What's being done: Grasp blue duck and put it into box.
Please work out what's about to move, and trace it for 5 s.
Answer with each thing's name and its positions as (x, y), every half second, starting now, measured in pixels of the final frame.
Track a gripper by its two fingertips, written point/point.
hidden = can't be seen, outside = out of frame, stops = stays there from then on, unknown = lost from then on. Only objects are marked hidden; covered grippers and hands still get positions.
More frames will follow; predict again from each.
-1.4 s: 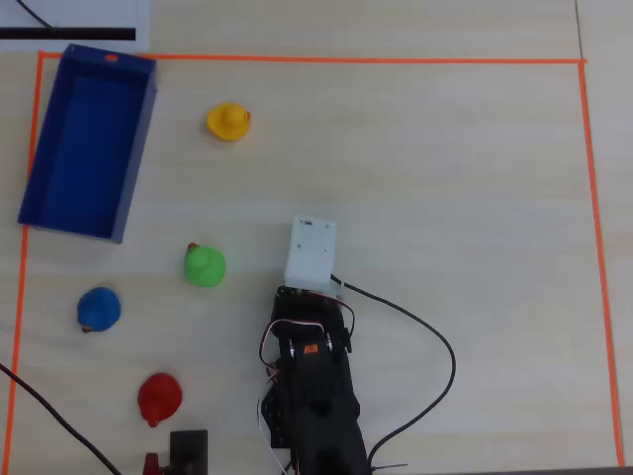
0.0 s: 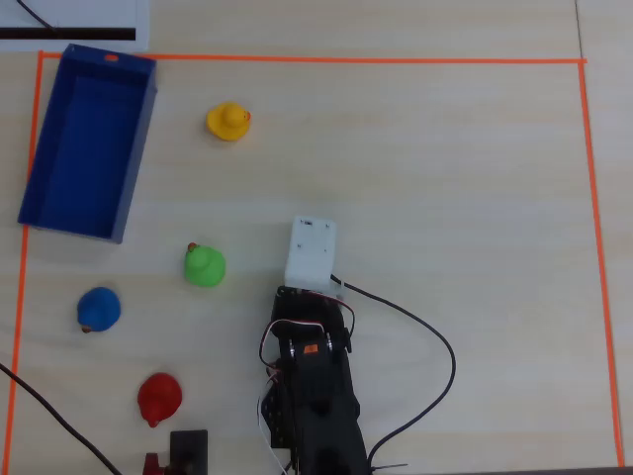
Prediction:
gripper: (301, 293)/(297, 292) (301, 294)/(300, 293) (303, 290)/(283, 286) (181, 276)/(138, 273) (116, 324)/(70, 334) (105, 311)/(58, 321) (117, 313)/(72, 321) (117, 314)/(102, 316) (123, 252)/(115, 251) (105, 171)/(99, 167) (82, 147)/(71, 140)

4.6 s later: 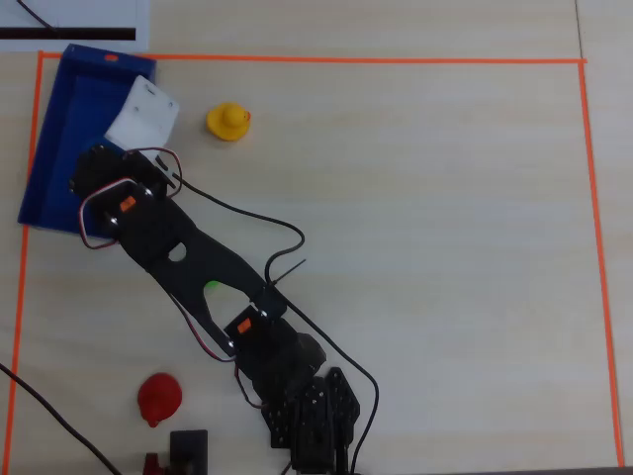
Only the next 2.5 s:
gripper: (101, 167)/(95, 163) (84, 149)/(59, 134) (148, 115)/(144, 113) (293, 246)/(293, 246) (307, 293)/(307, 293) (304, 293)/(292, 291)

